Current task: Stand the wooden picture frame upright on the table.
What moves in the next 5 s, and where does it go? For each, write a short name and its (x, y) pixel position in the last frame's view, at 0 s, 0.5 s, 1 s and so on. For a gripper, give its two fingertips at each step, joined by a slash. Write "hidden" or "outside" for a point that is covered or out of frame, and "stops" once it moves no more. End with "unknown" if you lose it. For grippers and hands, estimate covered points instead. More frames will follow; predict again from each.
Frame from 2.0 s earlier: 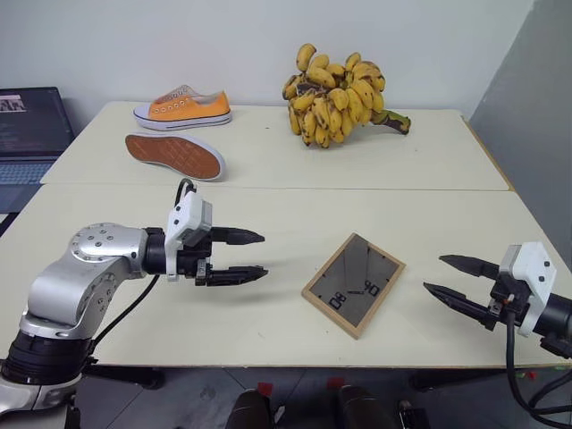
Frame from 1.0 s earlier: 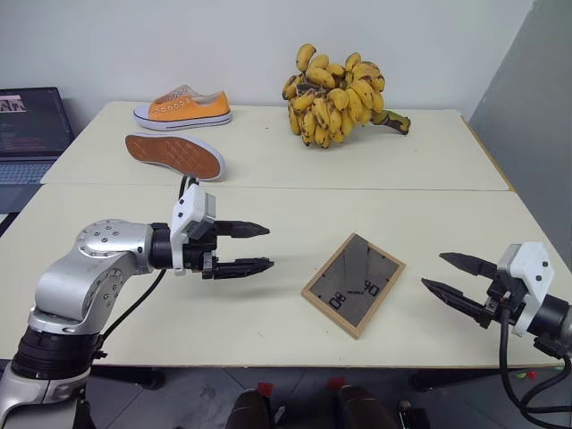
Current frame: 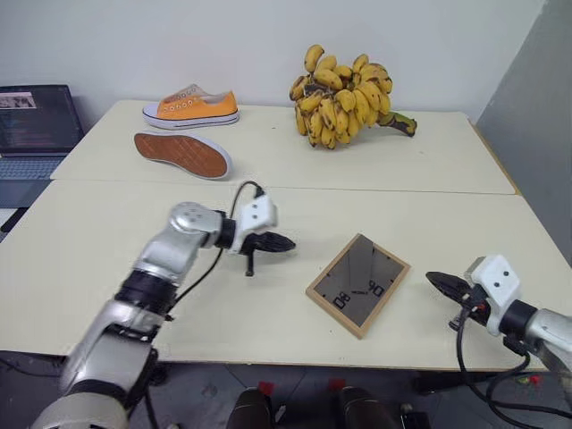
wooden picture frame: (354, 285) (354, 285) (345, 280) (331, 275) stops
left gripper: (295, 244)/(295, 247) (325, 262)/(325, 265) (313, 265)/(312, 268) (295, 269)/(294, 272) (284, 276)/(284, 279) (293, 259)/(292, 261) (285, 227)/(286, 225) (290, 263)/(290, 261) (284, 287)/(285, 284) (287, 280)/(295, 276) (280, 286)/(304, 279)
right gripper: (427, 273)/(425, 276) (421, 271)/(420, 273) (391, 257)/(390, 260) (366, 248)/(365, 251) (384, 274)/(384, 276) (364, 266)/(363, 268) (381, 275)/(380, 277) (382, 276)/(382, 279) (379, 274)/(379, 277) stops

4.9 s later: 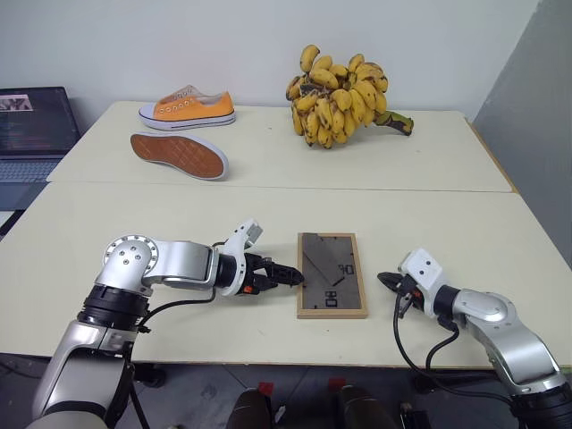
wooden picture frame: (331, 275) (331, 275) (318, 274) (311, 271) (317, 260) (316, 248) (312, 225) (326, 181) (343, 159) (346, 154) (339, 152)
left gripper: (280, 286)/(304, 279) (282, 287)/(307, 280) (285, 286)/(311, 280) (290, 283)/(313, 277) (304, 270)/(313, 265) (304, 254)/(310, 251) (300, 233)/(306, 230) (310, 199)/(316, 195) (323, 181)/(329, 176) (326, 176)/(332, 172) (323, 171)/(328, 168)
right gripper: (378, 274)/(377, 277) (365, 271)/(364, 274) (350, 265)/(349, 267) (340, 260)/(339, 262) (343, 257)/(343, 260) (358, 258)/(357, 261) (383, 249)/(381, 252) (398, 187)/(393, 191) (377, 132)/(362, 142) (353, 128)/(339, 138) (354, 144)/(347, 151)

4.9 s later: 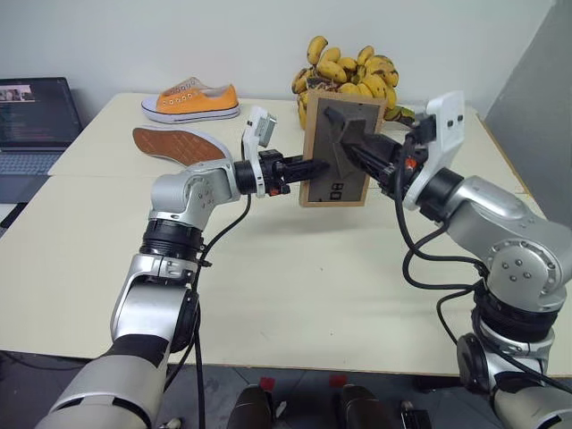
wooden picture frame: (341, 149) (335, 165) (330, 181) (333, 186) (341, 186) (347, 188) (349, 185) (365, 197) (334, 178) (325, 183) (325, 182)
left gripper: (324, 169)/(329, 165) (319, 180)/(325, 177) (315, 191)/(321, 188) (319, 194)/(324, 191) (325, 194)/(331, 191) (330, 194)/(336, 192) (331, 189)/(337, 186) (345, 198)/(351, 196) (320, 185)/(326, 182) (311, 193)/(317, 190) (310, 194)/(316, 191)
right gripper: (349, 139)/(341, 144) (374, 166)/(367, 179) (400, 194)/(393, 214) (396, 211)/(387, 230) (379, 213)/(371, 231) (363, 209)/(361, 227) (358, 205)/(359, 212) (375, 218)/(376, 233) (387, 207)/(375, 225) (434, 149)/(402, 167) (429, 131)/(396, 147)

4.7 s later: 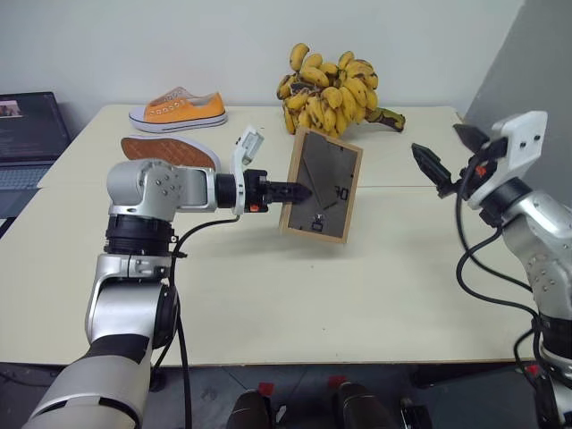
wooden picture frame: (321, 185) (327, 180) (333, 174) (338, 170) (333, 163) (331, 162) (327, 182) (324, 198) (330, 199) (336, 200) (339, 201)
left gripper: (307, 196)/(313, 193) (312, 192)/(318, 190) (316, 189)/(322, 186) (320, 186)/(326, 183) (318, 178)/(324, 175) (316, 175)/(323, 172) (311, 192)/(318, 189) (308, 206)/(315, 203) (313, 207)/(319, 204) (317, 208)/(324, 205) (320, 209)/(326, 206)
right gripper: (453, 125)/(412, 144) (413, 134)/(386, 150) (372, 144)/(359, 156) (334, 144)/(330, 150) (340, 146)/(337, 150) (353, 153)/(350, 161) (383, 166)/(374, 188) (403, 182)/(391, 213) (387, 178)/(380, 206) (372, 173)/(369, 199) (366, 171)/(366, 196)

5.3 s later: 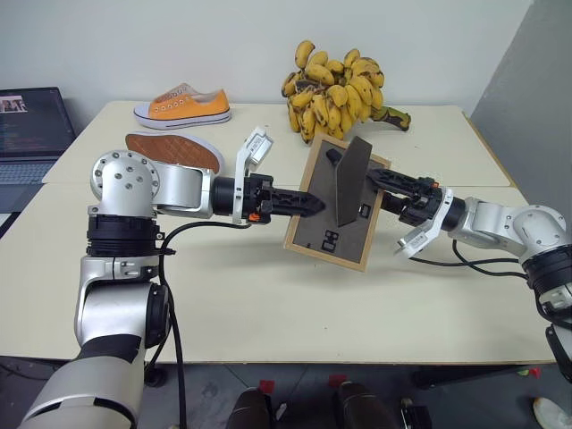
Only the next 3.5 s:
wooden picture frame: (339, 201) (339, 198) (334, 202) (322, 207) (313, 175) (300, 210) (291, 245) (291, 243)
left gripper: (319, 209)/(325, 206) (319, 206)/(325, 202) (311, 211)/(327, 200) (271, 156)/(278, 150) (224, 198)/(241, 211) (205, 223)/(224, 244) (208, 234)/(226, 257) (223, 230)/(240, 255)
right gripper: (366, 173)/(366, 194) (365, 172)/(366, 179) (362, 176)/(363, 182) (349, 180)/(350, 186) (327, 193)/(320, 203) (314, 238)/(304, 252) (309, 266)/(301, 283) (317, 267)/(312, 287)

